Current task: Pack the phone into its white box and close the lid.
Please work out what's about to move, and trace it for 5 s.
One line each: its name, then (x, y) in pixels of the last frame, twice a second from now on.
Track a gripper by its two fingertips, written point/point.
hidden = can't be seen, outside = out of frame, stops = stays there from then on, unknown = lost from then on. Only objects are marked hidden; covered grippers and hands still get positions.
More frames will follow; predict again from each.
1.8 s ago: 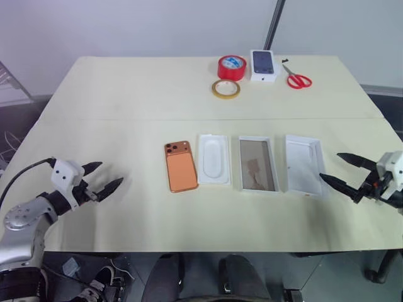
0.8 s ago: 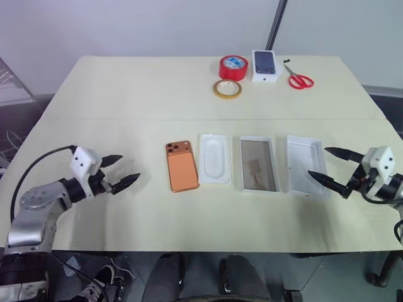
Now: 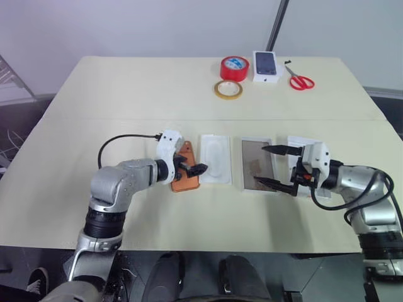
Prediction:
white insert tray: (215, 159) (219, 160) (222, 161) (216, 151) (219, 150) (224, 152) (222, 160) (225, 164) (231, 168) (231, 172) (232, 175)
white box base with brown interior: (259, 165) (259, 165) (259, 165) (259, 165) (246, 169) (231, 174) (228, 170) (227, 169) (231, 173) (232, 175) (232, 177)
left gripper: (208, 166)/(203, 170) (224, 163)/(219, 166) (216, 166)/(213, 167) (206, 156)/(204, 158) (209, 155)/(206, 157) (213, 158)/(211, 160) (217, 164)/(215, 166) (215, 159)/(212, 161) (181, 140)/(185, 146) (152, 139)/(162, 147) (161, 155)/(164, 159)
right gripper: (261, 148)/(254, 177) (264, 147)/(255, 176) (265, 148)/(256, 177) (258, 174)/(254, 193) (244, 184)/(243, 204) (229, 189)/(229, 211) (253, 170)/(250, 188) (254, 154)/(251, 166) (232, 167)/(232, 169) (220, 183)/(220, 185) (205, 170)/(205, 172)

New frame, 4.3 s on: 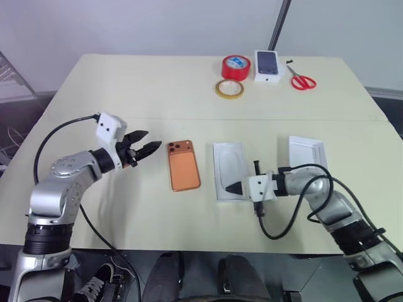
orange phone: (183, 166) (183, 166) (183, 166) (182, 165) (182, 163) (179, 161) (176, 160) (169, 152) (174, 150) (177, 151) (181, 147)
white insert tray: (231, 171) (232, 174) (232, 177) (232, 177) (232, 177) (232, 177) (232, 177) (232, 177) (232, 177) (231, 178) (222, 170)
white box base with brown interior: (232, 174) (232, 176) (232, 178) (232, 179) (232, 179) (232, 179) (232, 179) (232, 179) (232, 179) (231, 179) (222, 171)
left gripper: (149, 132)/(162, 142) (157, 148)/(163, 154) (166, 164)/(165, 167) (175, 165)/(172, 167) (187, 163)/(183, 165) (183, 169)/(180, 171) (180, 168)/(177, 170) (174, 159)/(171, 162) (179, 159)/(176, 162) (182, 158)/(178, 162) (186, 155)/(182, 159)
right gripper: (225, 188)/(225, 190) (211, 175)/(211, 177) (197, 162)/(197, 164) (196, 164)/(196, 166) (195, 165)/(195, 167) (191, 167)/(191, 169) (190, 167)/(190, 169) (216, 200)/(220, 220) (225, 198)/(228, 216) (231, 203)/(233, 216) (223, 197)/(223, 200)

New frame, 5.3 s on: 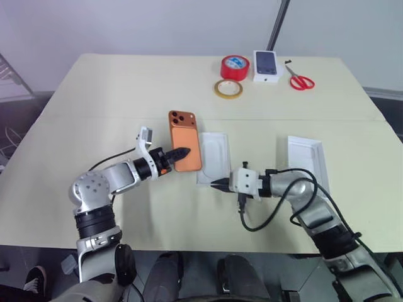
orange phone: (185, 141) (204, 146) (209, 152) (212, 157) (221, 158) (233, 159) (251, 166) (269, 173) (277, 177) stops
white insert tray: (213, 158) (212, 157) (212, 157) (212, 157) (221, 158) (233, 160) (251, 167) (269, 173) (277, 177) stops
white box base with brown interior: (213, 159) (212, 159) (212, 159) (212, 159) (221, 159) (233, 161) (251, 168) (269, 175) (277, 178) stops
white box lid with orange phone picture: (307, 167) (307, 167) (307, 167) (307, 167) (311, 168) (314, 169) (318, 169) (322, 170) (323, 170) (321, 170) (320, 169)
left gripper: (191, 150)/(187, 153) (208, 155)/(205, 158) (199, 151)/(196, 154) (184, 145)/(181, 148) (196, 158)/(194, 160) (217, 166)/(216, 168) (234, 174)/(233, 175) (251, 181)/(250, 183) (249, 181)/(250, 186) (221, 169)/(225, 185) (193, 158)/(200, 183)
right gripper: (210, 182)/(210, 186) (229, 167)/(227, 181) (233, 158)/(230, 171) (234, 152)/(231, 159) (235, 152)/(235, 154) (242, 154)/(242, 156) (265, 167)/(265, 169) (287, 180)/(288, 183) (300, 182)/(297, 186) (304, 172)/(291, 180) (307, 162)/(285, 173)

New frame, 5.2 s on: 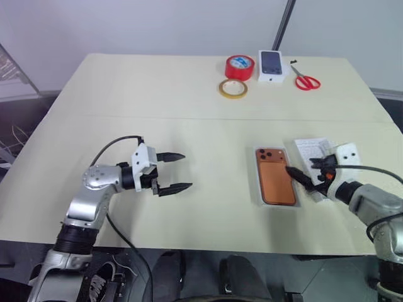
white box lid with orange phone picture: (319, 169) (318, 169) (317, 169) (307, 167) (275, 169) (243, 171) (246, 166) (261, 164) (265, 170) (265, 170) (272, 172)
left gripper: (186, 157)/(193, 184) (186, 153)/(194, 181) (187, 150)/(196, 177) (187, 150)/(197, 176) (189, 149)/(200, 175) (191, 148)/(203, 173) (222, 155)/(225, 165) (250, 162)/(249, 164) (252, 159)/(250, 161) (237, 155)/(236, 157) (251, 160)/(250, 162)
right gripper: (309, 159)/(285, 167) (308, 166)/(292, 172) (307, 173)/(298, 177) (298, 178)/(299, 187) (270, 179)/(271, 185) (241, 180)/(244, 184) (244, 170)/(246, 173) (266, 156)/(268, 160) (292, 154)/(292, 157) (288, 153)/(288, 156) (292, 159)/(291, 161)

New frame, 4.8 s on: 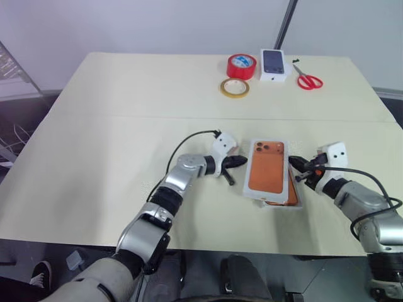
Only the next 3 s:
white box lid with orange phone picture: (267, 171) (280, 174) (283, 176) (282, 177) (280, 178) (277, 178) (275, 177)
left gripper: (247, 159)/(247, 160) (256, 162)/(255, 164) (258, 169)/(257, 171) (270, 157)/(269, 159) (272, 155)/(273, 160) (225, 154)/(233, 168) (179, 146)/(192, 167)
right gripper: (289, 157)/(288, 159) (296, 162)/(295, 163) (298, 165)/(297, 167) (296, 157)/(295, 158) (284, 162)/(282, 164) (282, 163)/(274, 173) (289, 154)/(275, 172)

